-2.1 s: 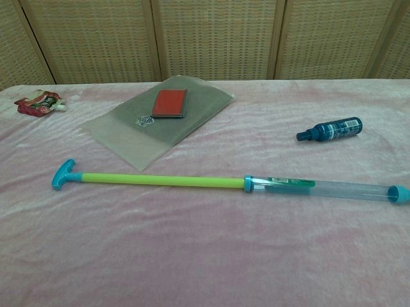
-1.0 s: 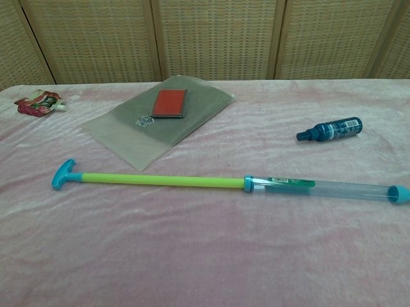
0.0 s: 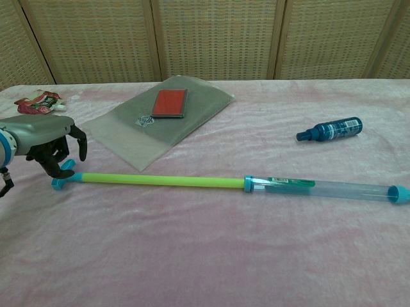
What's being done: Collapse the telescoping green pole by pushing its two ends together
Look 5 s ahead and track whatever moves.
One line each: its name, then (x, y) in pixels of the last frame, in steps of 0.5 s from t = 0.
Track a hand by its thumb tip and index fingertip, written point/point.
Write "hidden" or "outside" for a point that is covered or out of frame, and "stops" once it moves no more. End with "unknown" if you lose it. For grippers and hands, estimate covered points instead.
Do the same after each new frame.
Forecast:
green and blue telescoping pole: (236, 184) (236, 184) (236, 183) (241, 179) (245, 151) (251, 127) (250, 147) (259, 129) (265, 119) (264, 113) (262, 110)
left robot hand: (73, 173)/(83, 160) (80, 181)/(88, 170) (86, 184)/(92, 174) (84, 167)/(89, 159) (75, 135)/(80, 126) (73, 115)/(79, 105) (72, 109)/(77, 100) (77, 104)/(82, 95) (77, 100)/(82, 90) (72, 97)/(76, 87) (69, 95)/(74, 86)

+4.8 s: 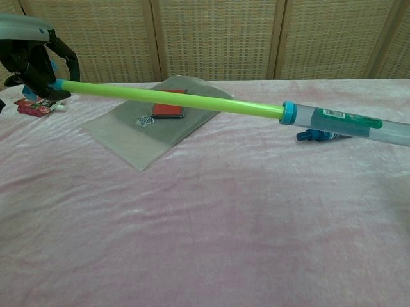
green and blue telescoping pole: (263, 110) (261, 110) (259, 109) (254, 106) (247, 111) (249, 114) (253, 124) (252, 127) (248, 130) (246, 132) (244, 134)
left robot hand: (70, 95)/(74, 85) (68, 97)/(72, 87) (66, 98)/(70, 88) (67, 100)/(72, 89) (78, 104)/(84, 93) (101, 114)/(106, 103) (122, 126)/(127, 115) (133, 129)/(137, 118) (139, 132)/(143, 121) stops
right robot hand: outside outside outside outside (393, 145)/(403, 121) (368, 142)/(375, 118) (352, 147)/(359, 123) (333, 150)/(339, 125) (322, 153)/(328, 128) (319, 157)/(321, 131) (318, 161)/(318, 135)

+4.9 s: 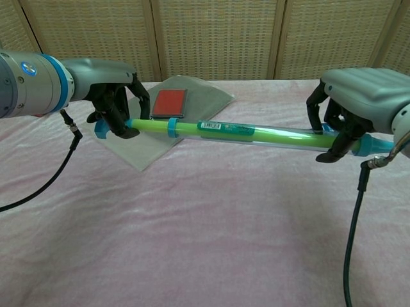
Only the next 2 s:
green and blue telescoping pole: (244, 132) (243, 141) (252, 179) (254, 187) (254, 187)
left robot hand: (138, 132)/(144, 122) (135, 136)/(140, 126) (110, 148)/(134, 99) (54, 152)/(88, 76) outside
right robot hand: (316, 159)/(318, 133) (324, 168)/(316, 141) (364, 173)/(339, 105) (402, 165)/(377, 82) outside

